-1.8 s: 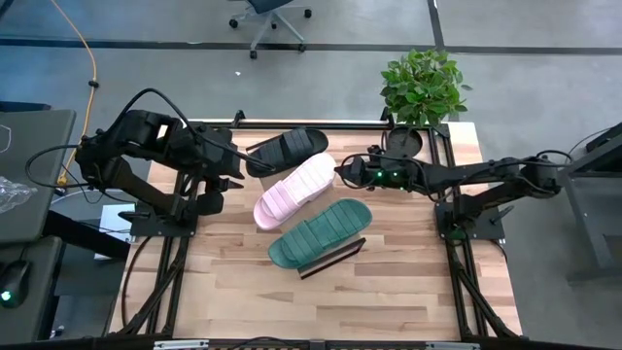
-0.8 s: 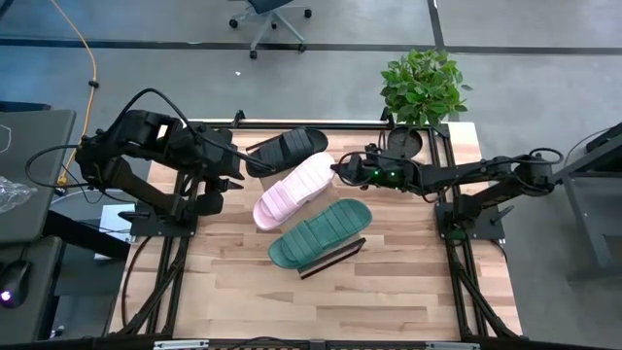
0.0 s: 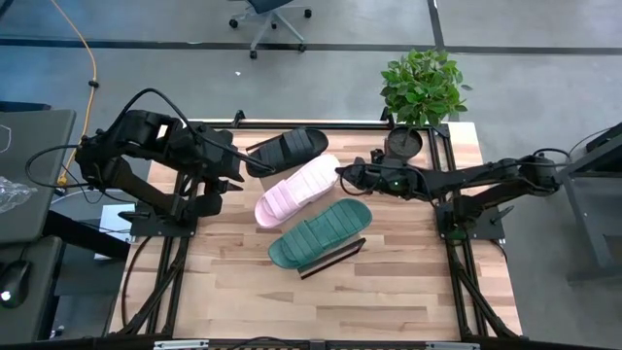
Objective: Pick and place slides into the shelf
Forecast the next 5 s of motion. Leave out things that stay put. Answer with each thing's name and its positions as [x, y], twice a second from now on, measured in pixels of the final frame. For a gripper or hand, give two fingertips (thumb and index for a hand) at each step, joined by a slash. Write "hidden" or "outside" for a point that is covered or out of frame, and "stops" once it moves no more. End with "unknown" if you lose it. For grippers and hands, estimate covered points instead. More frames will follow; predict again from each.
robot's left gripper: [242, 183]/[241, 189] [242, 183]/[241, 189] [242, 183]/[241, 189] [242, 183]/[241, 189] [242, 184]/[241, 190] [242, 183]/[240, 190] [250, 179]/[249, 186] [232, 136]/[231, 144] [229, 140]/[230, 148] [233, 156]/[234, 164] [242, 173]/[243, 180]
robot's right gripper: [336, 169]/[337, 170] [340, 170]/[341, 172] [340, 175]/[341, 176] [339, 174]/[342, 177] [349, 167]/[353, 172] [374, 154]/[374, 157] [399, 159]/[395, 156] [418, 159]/[418, 158] [428, 152]/[428, 152] [423, 154]/[423, 154] [422, 160]/[422, 160]

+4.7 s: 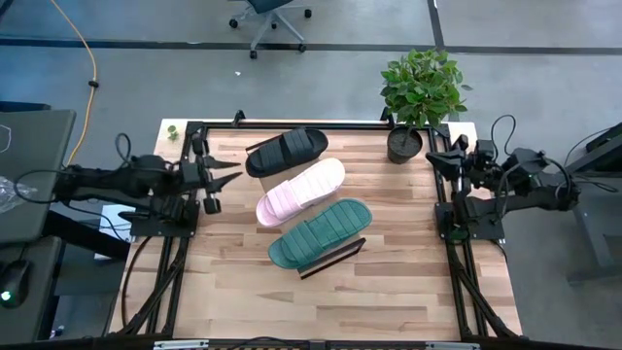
robot's left gripper: [241, 165]/[242, 171] [239, 176]/[240, 183] [236, 180]/[236, 186] [241, 186]/[241, 192] [250, 202]/[249, 208] [249, 209]/[248, 215] stops
robot's right gripper: [424, 155]/[424, 155] [419, 161]/[419, 161] [422, 158]/[422, 158] [422, 157]/[422, 157] [422, 157]/[422, 157] [422, 157]/[422, 157] [422, 159]/[422, 159] [451, 159]/[451, 159] [445, 168]/[445, 168] [438, 179]/[438, 179] [404, 189]/[404, 189]

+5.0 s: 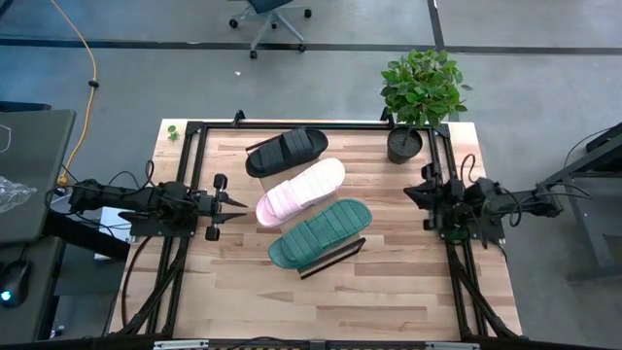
human hand: outside outside outside outside outside outside outside [0, 307]/[4, 292] [0, 293]/[5, 275] [0, 288]/[6, 268] [0, 289]/[6, 269]
robot's right gripper: [404, 189]/[404, 189] [391, 202]/[391, 202] stops

